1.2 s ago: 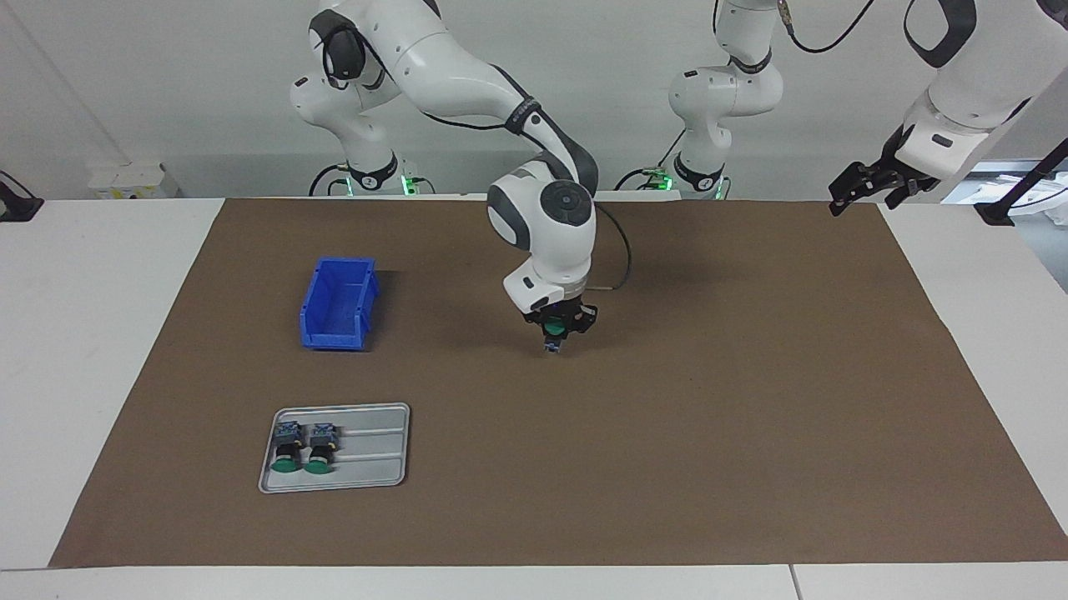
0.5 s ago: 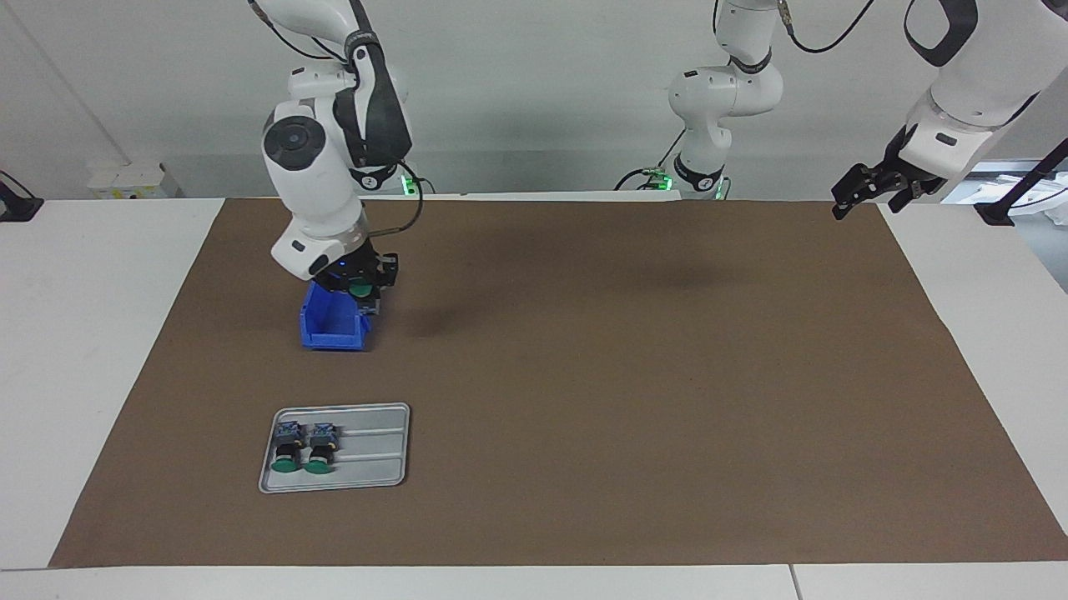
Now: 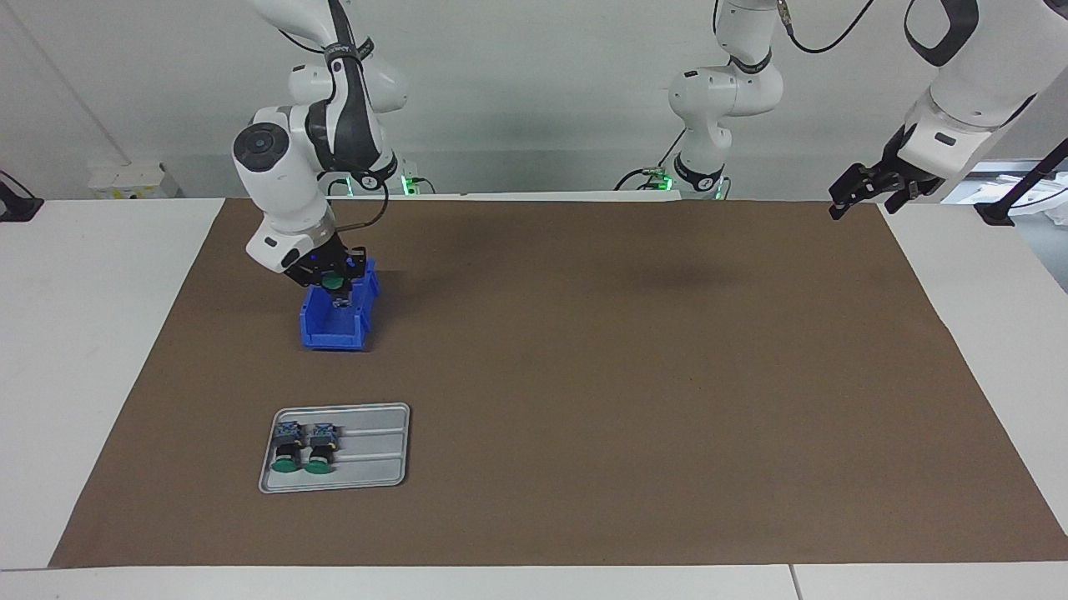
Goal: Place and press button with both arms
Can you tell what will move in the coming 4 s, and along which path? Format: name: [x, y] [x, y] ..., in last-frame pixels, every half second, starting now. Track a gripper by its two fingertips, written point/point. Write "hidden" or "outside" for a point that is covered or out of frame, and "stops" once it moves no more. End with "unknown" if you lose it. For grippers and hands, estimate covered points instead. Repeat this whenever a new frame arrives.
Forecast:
green push button: [335, 290] [332, 295] [336, 300] [340, 304] [337, 309] stops
robot's right gripper: [331, 290]/[349, 288] [329, 295]/[347, 292] [334, 300]/[351, 297] [336, 304]/[354, 301] [333, 304]/[357, 300] [329, 303]/[355, 299] [320, 295]/[347, 291] [259, 259]/[314, 254] [206, 231]/[268, 229]

